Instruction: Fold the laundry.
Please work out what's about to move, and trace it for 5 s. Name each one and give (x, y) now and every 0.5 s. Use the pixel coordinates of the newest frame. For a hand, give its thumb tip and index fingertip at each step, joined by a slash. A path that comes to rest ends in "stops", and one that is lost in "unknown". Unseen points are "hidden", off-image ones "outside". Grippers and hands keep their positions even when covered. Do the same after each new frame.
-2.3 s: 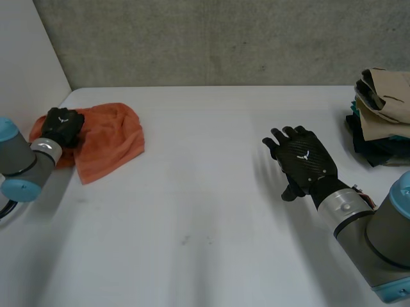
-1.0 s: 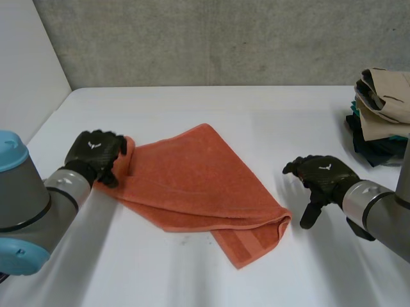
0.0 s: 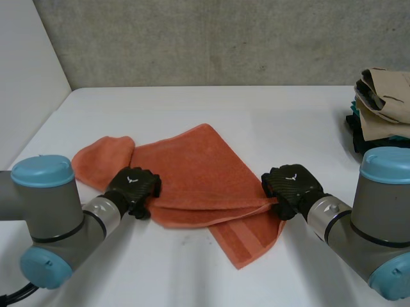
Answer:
orange towel: (190, 187) (208, 182) (192, 197) (189, 200) (201, 197) (205, 197) (207, 197) (208, 198) (198, 145) (206, 120) (215, 146)
left robot hand: (147, 214)/(157, 194) (150, 157)/(160, 136) (138, 170)/(148, 138) (165, 223)/(177, 182) (159, 213)/(170, 186) (152, 217)/(164, 188) (148, 228)/(161, 192) (146, 226)/(157, 196) (111, 94)/(115, 73) (100, 100)/(101, 81) (98, 124)/(97, 106)
right robot hand: (277, 210)/(266, 191) (301, 153)/(289, 132) (260, 178)/(243, 148) (259, 182)/(243, 151) (272, 188)/(256, 160) (280, 192)/(264, 165) (288, 195)/(271, 168) (292, 198)/(274, 171) (293, 93)/(282, 68) (282, 122)/(267, 94) (296, 176)/(286, 136)

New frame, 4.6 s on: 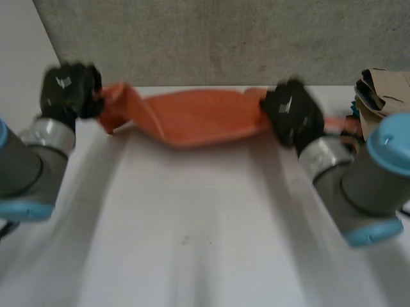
orange towel: (208, 117) (217, 153) (219, 160) (218, 160) (221, 174) (229, 198) (228, 193) (225, 182) (225, 182) (229, 180) (233, 177)
left robot hand: (100, 110)/(100, 91) (97, 127)/(96, 110) (96, 131)/(94, 115) (95, 132)/(94, 117) (92, 156)/(94, 139) (87, 196)/(95, 176) (88, 184)/(93, 166) (96, 166)/(97, 142) (111, 169)/(115, 136) (114, 153)/(121, 119) (113, 143)/(121, 107)
right robot hand: (279, 136)/(263, 107) (301, 186)/(291, 144) (322, 203)/(310, 165) (327, 194)/(316, 166) (342, 198)/(330, 174) (370, 218)/(351, 194) (369, 199)/(354, 175) (353, 182)/(337, 150) (336, 176)/(319, 135) (330, 156)/(320, 114) (330, 148)/(324, 106)

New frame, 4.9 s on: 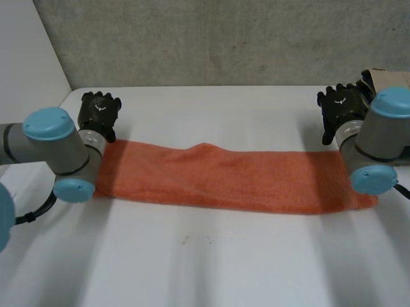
orange towel: (232, 178) (235, 176) (247, 177) (249, 177) (215, 178) (211, 183) (212, 182) (213, 182) (216, 187) (219, 191) (217, 193)
left robot hand: (112, 141)/(120, 106) (117, 153)/(124, 115) (119, 162)/(126, 121) (109, 159)/(115, 116) (123, 159)/(133, 114) (153, 163)/(163, 122) (165, 169)/(175, 127) (170, 175)/(181, 127) (188, 180)/(200, 129) (207, 184)/(220, 130) (211, 183)/(229, 127)
right robot hand: (326, 143)/(320, 98) (345, 170)/(340, 138) (371, 187)/(365, 164) (303, 164)/(286, 141) (215, 165)/(193, 123) (248, 197)/(230, 149) (263, 211)/(249, 173) (268, 205)/(257, 173) (262, 198)/(253, 157) (257, 191)/(248, 140) (248, 197)/(238, 144)

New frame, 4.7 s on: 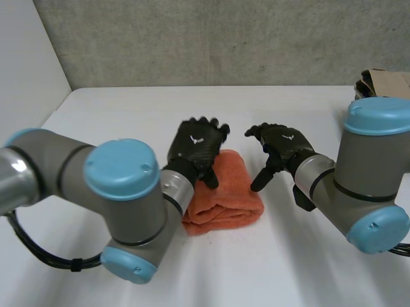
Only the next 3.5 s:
orange towel: (220, 193) (215, 193) (209, 194) (204, 194) (230, 156) (327, 66) (387, 40) (390, 80)
left robot hand: (214, 186)/(227, 131) (209, 182)/(230, 124) (204, 177)/(233, 117) (199, 173)/(236, 109) (189, 160)/(222, 95) (182, 148)/(211, 81) (181, 145)/(207, 78) (181, 148)/(206, 82)
right robot hand: (254, 188)/(247, 134) (243, 202)/(232, 150) (232, 217)/(217, 167) (221, 231)/(202, 184) (245, 164)/(229, 129) outside outside outside

